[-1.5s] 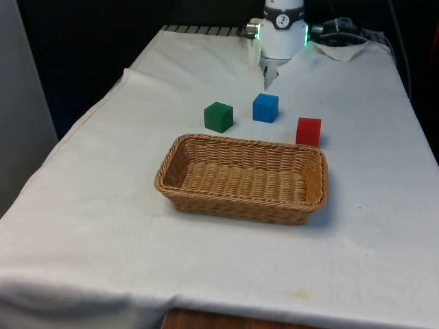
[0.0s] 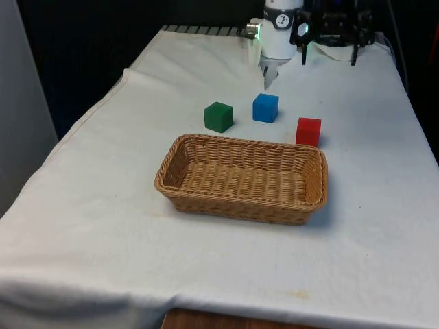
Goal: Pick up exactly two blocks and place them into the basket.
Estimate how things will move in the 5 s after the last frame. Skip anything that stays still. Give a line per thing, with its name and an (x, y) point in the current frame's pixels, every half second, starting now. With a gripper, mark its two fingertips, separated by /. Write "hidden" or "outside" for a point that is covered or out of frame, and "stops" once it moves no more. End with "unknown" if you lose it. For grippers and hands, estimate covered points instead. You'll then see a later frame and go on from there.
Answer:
red block: (308, 133) (308, 133) (308, 133) (308, 133) (308, 133) (308, 133) (308, 133) (311, 130) (316, 118) (323, 101) (319, 97)
black two-finger gripper: (303, 64)/(353, 65) (298, 84)/(345, 85) (292, 103)/(338, 105) (288, 120)/(332, 123) (287, 132)/(330, 135) (287, 141)/(329, 145) (288, 140)/(328, 143) (296, 140)/(323, 142) (301, 128)/(329, 130) (307, 112)/(337, 113) (302, 108)/(333, 109)

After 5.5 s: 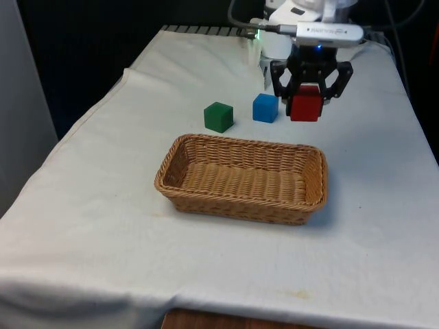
red block: (306, 104) (292, 130) (279, 156) (270, 168) (263, 178) stops
black two-finger gripper: (288, 115)/(320, 116) (275, 142)/(307, 143) (261, 168)/(293, 169) (249, 179)/(289, 181) (237, 186)/(287, 190) (233, 181)/(283, 184) (235, 158)/(286, 162) (237, 136)/(287, 138) (230, 120)/(279, 122) (221, 108)/(268, 111) (210, 102)/(254, 105)

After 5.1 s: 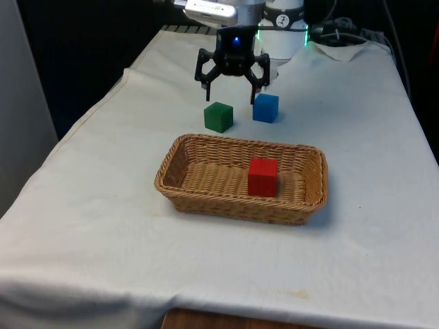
green block: (219, 117) (219, 117) (219, 117) (219, 117) (219, 117) (219, 117) (218, 117) (213, 117) (213, 112) (212, 100) (202, 92)
black two-finger gripper: (208, 101)/(252, 104) (195, 97)/(239, 102) (194, 97)/(236, 102) (193, 97)/(233, 103) (195, 101)/(234, 107) (197, 105)/(235, 110) (196, 110)/(231, 115) (202, 113)/(225, 117) (202, 108)/(224, 111) (200, 95)/(224, 98) (189, 86)/(215, 89)

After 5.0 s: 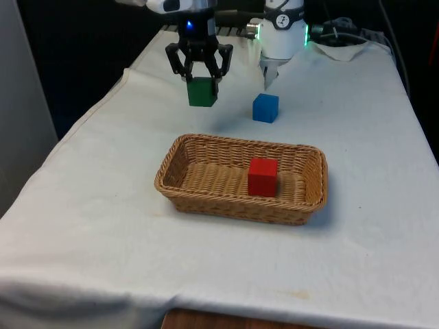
green block: (202, 92) (195, 91) (188, 91) (187, 94) (207, 116) (216, 143) (216, 150) (216, 156) (213, 162) stops
black two-finger gripper: (189, 86)/(215, 89) (182, 85)/(209, 88) (175, 84)/(203, 87) (173, 87)/(203, 90) (192, 109)/(222, 113) (201, 138)/(230, 141) (202, 145)/(231, 148) (200, 151)/(233, 154) (196, 148)/(245, 153) (214, 137)/(266, 141) (225, 130)/(278, 134)

